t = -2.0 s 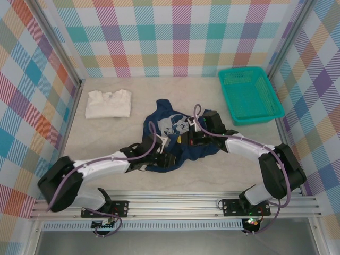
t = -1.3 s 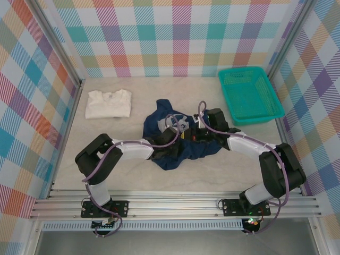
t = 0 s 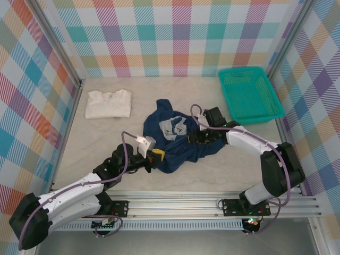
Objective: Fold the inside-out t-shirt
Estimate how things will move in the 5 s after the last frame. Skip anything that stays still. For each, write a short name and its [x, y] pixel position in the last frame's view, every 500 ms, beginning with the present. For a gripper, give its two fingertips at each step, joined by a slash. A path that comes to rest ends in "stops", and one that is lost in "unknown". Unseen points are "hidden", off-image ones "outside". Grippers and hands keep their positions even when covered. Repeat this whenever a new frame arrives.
robot's left gripper: [164, 153]/[164, 153] [164, 152]/[164, 152] [163, 152]/[163, 152] [157, 154]/[157, 154] [156, 155]/[156, 155] [154, 158]/[154, 158] [150, 158]/[151, 158] [150, 158]/[150, 158] [150, 159]/[150, 159] [148, 158]/[148, 158] [158, 152]/[158, 152]
robot's right gripper: [189, 140]/[193, 140] [176, 148]/[181, 144] [169, 159]/[174, 156] [176, 136]/[176, 136] [167, 155]/[172, 152] [170, 154]/[170, 154] [169, 142]/[169, 142] [165, 158]/[173, 150] [166, 145]/[166, 145] [169, 140]/[169, 140] [180, 140]/[180, 140]

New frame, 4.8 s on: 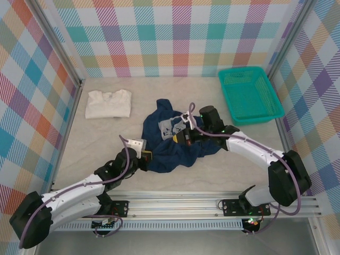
robot's left gripper: [150, 153]/[150, 153] [165, 148]/[165, 148] [167, 149]/[167, 149] [167, 148]/[167, 148] [166, 149]/[166, 149] [164, 151]/[164, 151] [162, 150]/[162, 150] [166, 144]/[173, 148] [179, 146]/[179, 146] stops
robot's right gripper: [174, 138]/[174, 138] [190, 144]/[190, 144] [184, 145]/[190, 142] [179, 153]/[185, 149] [179, 152]/[183, 150] [181, 141]/[181, 141] [182, 144]/[182, 144] [181, 145]/[181, 145] [187, 143]/[187, 143] [194, 143]/[197, 141] [185, 152]/[191, 148]

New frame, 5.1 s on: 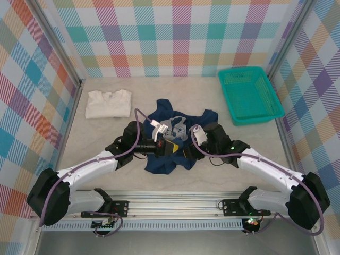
robot's left gripper: [177, 147]/[178, 147] [176, 146]/[176, 146] [163, 148]/[163, 148] [163, 150]/[164, 150] [166, 151]/[166, 151] [165, 151]/[165, 151] [163, 149]/[163, 149] [159, 142]/[167, 145] [163, 132]/[169, 133] [162, 128]/[162, 128] [161, 139]/[161, 139]
robot's right gripper: [184, 151]/[190, 147] [187, 145]/[187, 145] [188, 148]/[188, 148] [187, 145]/[188, 144] [176, 140]/[183, 136] [173, 148]/[176, 148] [179, 140]/[179, 140] [180, 136]/[180, 136] [181, 134]/[182, 134] [188, 132]/[188, 132] [190, 132]/[191, 132]

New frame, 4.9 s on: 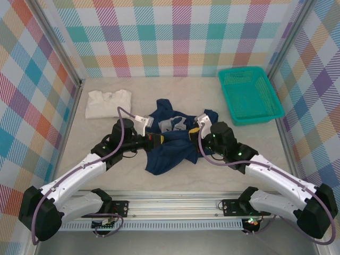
robot's left gripper: [162, 137]/[162, 137] [162, 145]/[162, 145] [161, 147]/[161, 147] [160, 146]/[160, 146] [168, 139]/[168, 139] [170, 132]/[176, 132] [172, 139]/[179, 146] [180, 139]/[186, 149] [183, 140]/[186, 146] [182, 142]/[185, 146] [182, 138]/[182, 138]
robot's right gripper: [191, 131]/[191, 131] [195, 144]/[201, 141] [180, 150]/[188, 147] [180, 146]/[180, 146] [198, 141]/[198, 141] [207, 144]/[207, 144] [208, 141]/[208, 141] [206, 141]/[206, 141] [206, 141]/[206, 141] stops

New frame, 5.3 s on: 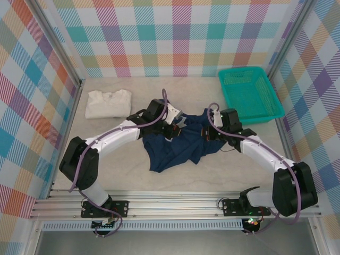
navy blue t-shirt: [179, 136] [179, 136] [173, 134] [167, 133] [157, 118] [161, 130] [162, 133] [160, 132] stops
robot's left gripper: [179, 131]/[179, 131] [173, 129]/[173, 129] [130, 111]/[130, 111] [117, 112]/[117, 112] [91, 86]/[91, 86] [105, 121]/[105, 121] [103, 119]/[103, 119] [96, 118]/[97, 118] [99, 118]/[99, 118] [99, 118]/[99, 118] [94, 118]/[94, 118]
robot's right gripper: [203, 132]/[203, 132] [201, 129]/[207, 129] [205, 132]/[214, 132] [205, 133]/[206, 133] [218, 101]/[218, 101] [213, 144]/[220, 145] [211, 145]/[219, 146] [216, 135]/[216, 135] [202, 140]/[210, 138] [196, 138]/[201, 134] [210, 127]/[210, 127]

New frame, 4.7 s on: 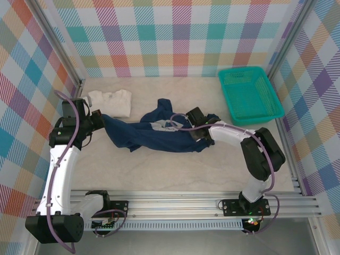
navy blue t-shirt: [160, 132] [158, 131] [155, 133] [156, 132] [157, 132] [157, 132] [157, 132] [158, 131] [158, 111] [153, 122] [150, 121]
robot's left gripper: [99, 118]/[99, 118] [89, 118]/[89, 118] [81, 118]/[81, 118] [87, 117]/[87, 117] [90, 116]/[90, 116] [91, 116]/[91, 116] [91, 117]/[91, 117] [92, 116]/[92, 116] [85, 104]/[85, 104] [9, 77]/[9, 77] [43, 59]/[43, 59]
robot's right gripper: [200, 130]/[200, 130] [210, 128]/[210, 128] [204, 128]/[204, 128] [202, 106]/[205, 108] [202, 128]/[207, 130] [201, 132]/[205, 134] [199, 130]/[202, 131] [201, 126]/[201, 126] [231, 78]/[231, 78] [265, 77]/[265, 77] [242, 73]/[242, 73]

